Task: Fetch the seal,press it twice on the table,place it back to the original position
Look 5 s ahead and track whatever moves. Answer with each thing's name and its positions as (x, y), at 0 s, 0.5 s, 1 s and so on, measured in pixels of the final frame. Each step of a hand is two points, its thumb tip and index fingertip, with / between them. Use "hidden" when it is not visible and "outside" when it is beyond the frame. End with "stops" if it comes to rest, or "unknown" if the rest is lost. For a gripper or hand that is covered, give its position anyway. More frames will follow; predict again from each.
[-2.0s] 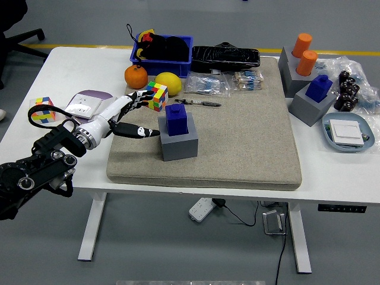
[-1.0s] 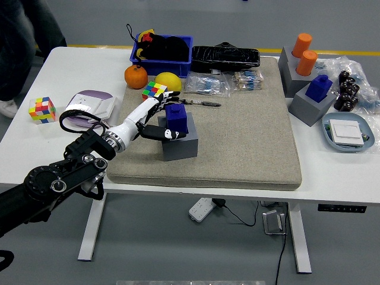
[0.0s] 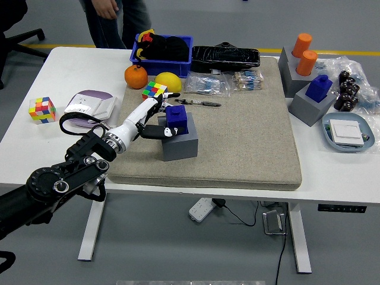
blue square seal: (177, 121) (175, 119) (172, 108) (142, 97) (125, 118) (129, 132) (131, 135) (132, 136) (142, 100) (173, 106) (175, 119)
left robot hand: (184, 129)/(179, 94) (182, 125)/(177, 94) (179, 113)/(173, 83) (150, 102)/(140, 72) (133, 121)/(123, 95) (136, 135)/(127, 110) (139, 140)/(129, 115) (140, 141)/(131, 116) (150, 106)/(141, 78) (180, 113)/(176, 83) (182, 126)/(179, 96)

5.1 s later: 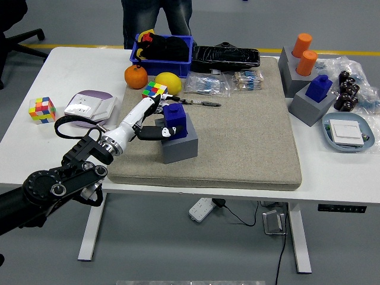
left robot hand: (182, 128)/(179, 99) (181, 125)/(178, 96) (182, 126)/(178, 97) (186, 125)/(182, 96) (187, 123)/(183, 96) (185, 124)/(181, 97) (185, 126)/(182, 99) (185, 127)/(182, 101) (184, 130)/(180, 102) (184, 130)/(175, 97) (171, 114)/(155, 79)

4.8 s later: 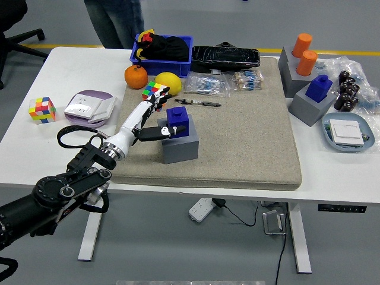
left robot hand: (185, 128)/(169, 89) (151, 93)/(134, 65) (97, 91)/(72, 62) (89, 98)/(62, 67) (89, 97)/(61, 66) (88, 98)/(61, 67) (88, 98)/(61, 68) (88, 98)/(61, 68) (88, 99)/(62, 69) (89, 97)/(63, 68) (89, 96)/(65, 68)

